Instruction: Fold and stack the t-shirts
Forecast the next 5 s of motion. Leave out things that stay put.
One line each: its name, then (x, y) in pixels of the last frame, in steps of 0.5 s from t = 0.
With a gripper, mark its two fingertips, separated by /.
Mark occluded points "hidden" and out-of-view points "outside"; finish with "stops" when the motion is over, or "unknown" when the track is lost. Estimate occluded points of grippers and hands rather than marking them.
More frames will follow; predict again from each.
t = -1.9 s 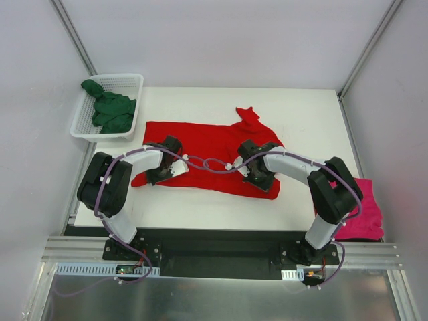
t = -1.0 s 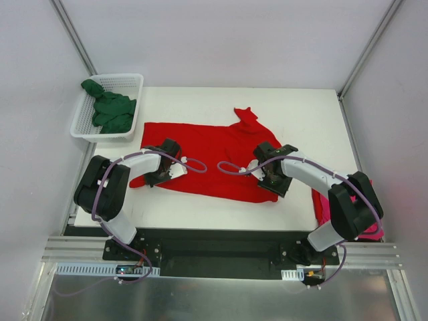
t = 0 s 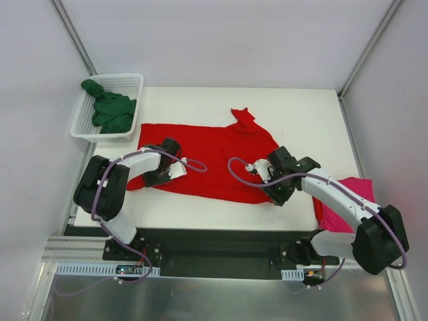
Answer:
robot's left gripper: (144, 178)/(145, 184) (183, 134)/(186, 147) (208, 151)/(209, 162) (221, 153)/(223, 163) (237, 164)/(239, 174) (240, 167)/(241, 176) (237, 170)/(238, 179) (234, 174)/(235, 183) (234, 174)/(235, 182) (235, 171)/(236, 179) (229, 164)/(231, 173)
robot's right gripper: (275, 204)/(279, 198) (274, 209)/(278, 203) (268, 204)/(271, 197) (268, 208)/(270, 202) (268, 208)/(270, 202) (271, 199)/(271, 199) (273, 198)/(273, 198) (277, 199)/(278, 197) (279, 197)/(280, 194) (281, 192)/(282, 190) (277, 182)/(278, 180)

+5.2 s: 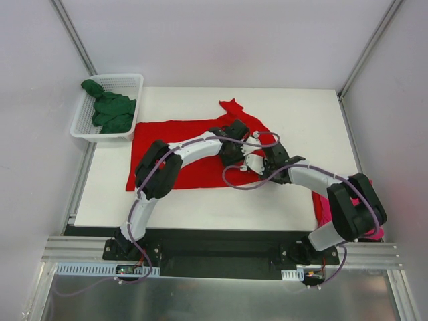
robot's left gripper: (228, 160)/(231, 168) (234, 174)/(235, 182) (228, 163)/(229, 171) (222, 166)/(223, 174) (205, 169)/(206, 176) (202, 166)/(203, 174) (201, 166)/(202, 174) (202, 167)/(203, 174) (199, 171)/(200, 179) stops
robot's right gripper: (278, 176)/(279, 174) (305, 171)/(307, 168) (297, 178)/(301, 175) (297, 175)/(300, 172) (309, 170)/(313, 167) (284, 176)/(290, 176) (274, 184)/(279, 186) (276, 180)/(281, 179) (271, 176)/(275, 174) (270, 178)/(275, 176) (272, 181)/(276, 179)

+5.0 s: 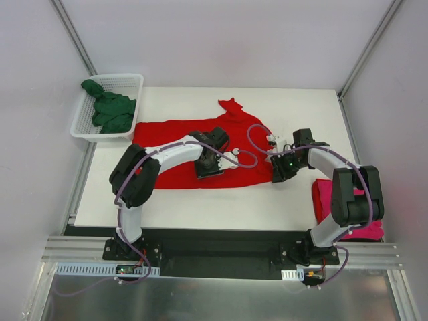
red t-shirt: (203, 152) (203, 152) (203, 152) (203, 152) (204, 152) (204, 153) (207, 156) (210, 159) stops
robot's left gripper: (201, 170)/(202, 178) (205, 167)/(206, 175) (206, 168)/(207, 176) (206, 168)/(207, 175) (205, 170)/(206, 178) (201, 173)/(202, 181) (201, 173)/(202, 181) (201, 173)/(202, 181) (175, 152)/(179, 159) (161, 164)/(165, 171) (155, 168)/(159, 175)
robot's right gripper: (272, 181)/(276, 179) (273, 181)/(276, 179) (270, 182)/(273, 180) (272, 180)/(272, 180) (275, 182)/(275, 182) (278, 185)/(278, 185) (279, 198)/(279, 198) (275, 213)/(281, 205) (274, 187)/(282, 176) (260, 189)/(262, 185) (261, 194)/(264, 188)

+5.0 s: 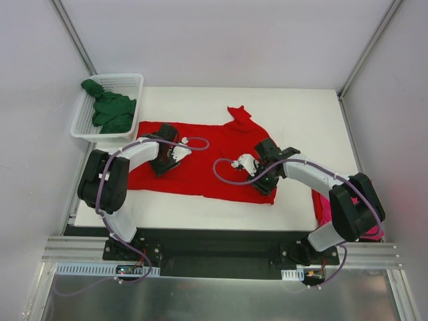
red t-shirt: (209, 159) (209, 161) (207, 162) (207, 162) (207, 162) (206, 162) (205, 161) (206, 162) (210, 162) (212, 164) (212, 171)
robot's left gripper: (154, 168)/(159, 175) (154, 169)/(158, 176) (154, 171)/(158, 178) (153, 153)/(159, 160) (146, 161)/(151, 168) (140, 161)/(145, 168) (139, 159)/(144, 166) (132, 151)/(138, 158) (135, 154)/(140, 161) (136, 166)/(140, 174) (133, 176)/(137, 184)
robot's right gripper: (261, 194)/(265, 187) (266, 198)/(270, 190) (264, 202)/(268, 193) (261, 182)/(265, 171) (255, 173)/(260, 163) (256, 178)/(261, 169) (258, 184)/(262, 175) (260, 185)/(264, 176) (266, 184)/(271, 175) (270, 183)/(274, 174) (275, 192)/(280, 182)

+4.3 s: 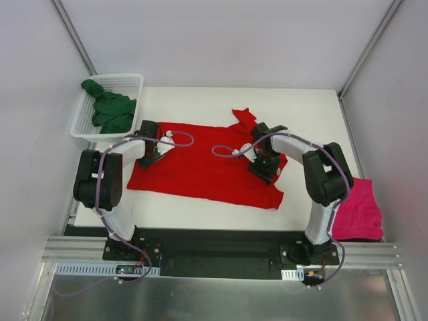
red t-shirt: (212, 162) (212, 169) (212, 175) (210, 176) (210, 176) (210, 176) (210, 176) (210, 176) (210, 176) (210, 178) (211, 180)
robot's left gripper: (138, 159)/(142, 166) (134, 174)/(138, 182) (134, 178)/(137, 187) (143, 180)/(147, 191) (134, 207)/(137, 218) (134, 209)/(137, 220) (136, 205)/(139, 215) (137, 206)/(139, 214) (137, 211)/(138, 212) (136, 213)/(136, 214) (135, 215)/(135, 216)
robot's right gripper: (269, 183)/(273, 174) (273, 187)/(277, 178) (275, 190)/(280, 180) (274, 198)/(278, 185) (287, 228)/(289, 215) (279, 220)/(281, 207) (277, 218)/(279, 207) (283, 219)/(285, 207) (286, 217)/(286, 216) (289, 220)/(289, 220) (291, 222)/(291, 222)

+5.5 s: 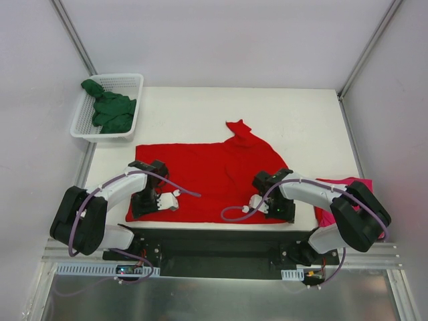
red t-shirt: (211, 181) (211, 181) (211, 181) (211, 181) (212, 179) (211, 175) stops
robot's left gripper: (134, 218)/(134, 218) (132, 198)/(133, 221) (147, 168)/(153, 190) (154, 162)/(161, 182) (155, 160)/(161, 180) (155, 147)/(162, 167) (138, 130)/(150, 149) (146, 126)/(158, 144) (150, 161)/(160, 182) (144, 183)/(154, 202) (144, 188)/(154, 207)
robot's right gripper: (292, 222)/(292, 222) (294, 225)/(296, 205) (276, 195)/(281, 177) (270, 191)/(277, 174) (272, 182)/(280, 166) (273, 172)/(282, 156) (258, 137)/(268, 121) (252, 132)/(261, 117) (269, 183)/(274, 167) (265, 192)/(271, 177) (265, 197)/(271, 183)

